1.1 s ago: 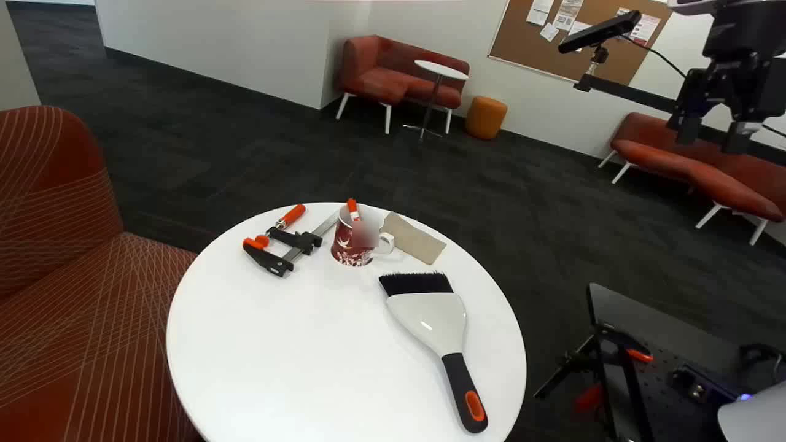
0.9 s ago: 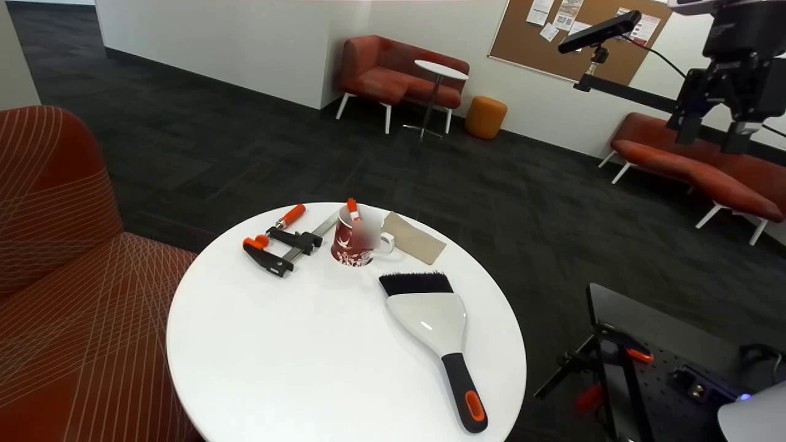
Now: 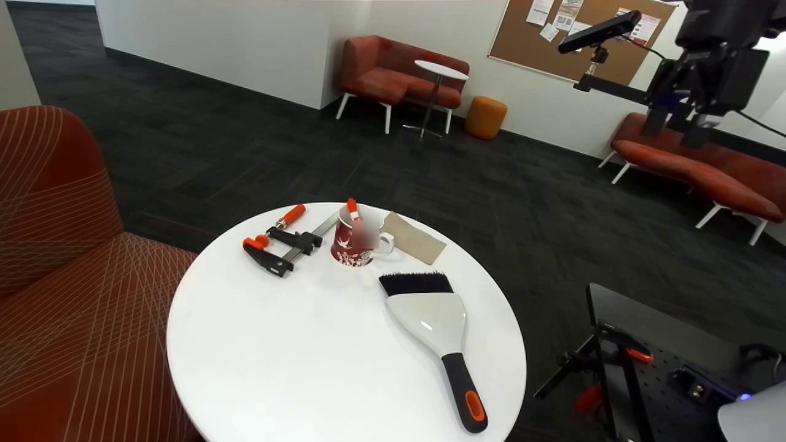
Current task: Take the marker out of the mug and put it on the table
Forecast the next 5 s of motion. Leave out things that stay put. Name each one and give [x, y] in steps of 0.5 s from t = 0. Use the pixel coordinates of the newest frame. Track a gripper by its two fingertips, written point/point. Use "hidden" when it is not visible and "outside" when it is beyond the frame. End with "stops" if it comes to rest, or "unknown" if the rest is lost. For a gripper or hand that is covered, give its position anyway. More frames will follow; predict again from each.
gripper: [647, 137]/[686, 147] [539, 135]/[551, 144] [447, 145]/[429, 154] [408, 165]/[380, 172] [398, 182]/[368, 191] [396, 187]/[366, 196] [387, 203]/[364, 209] [379, 205]/[360, 210] [370, 211]/[356, 215] [365, 216]/[352, 220] [358, 220]/[351, 223]

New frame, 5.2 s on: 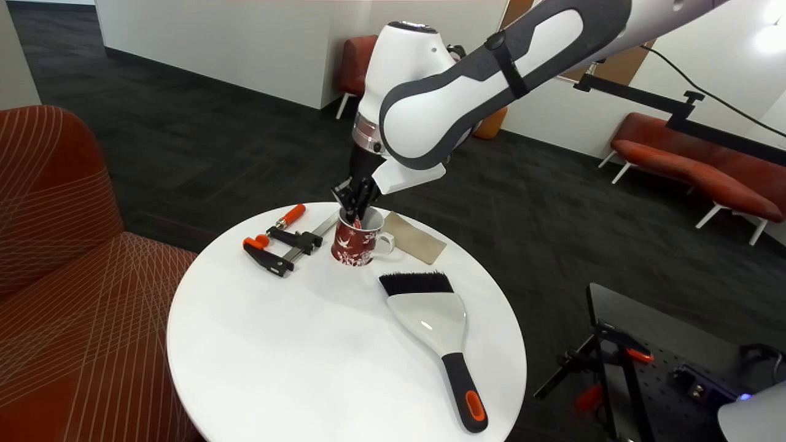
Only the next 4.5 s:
orange and white marker: [359, 227] [367, 211] [375, 194] [375, 208] [371, 243] [366, 277] [357, 290] [350, 296] [343, 302] [341, 306]
gripper: [357, 217]/[350, 220] [357, 188]/[350, 191] [376, 165]/[369, 167] [373, 193]/[366, 197] [382, 243]/[377, 250] [364, 269]/[362, 277] [352, 284]/[350, 292] [343, 289]/[342, 298] [342, 284]/[338, 305] [344, 271]/[337, 312]

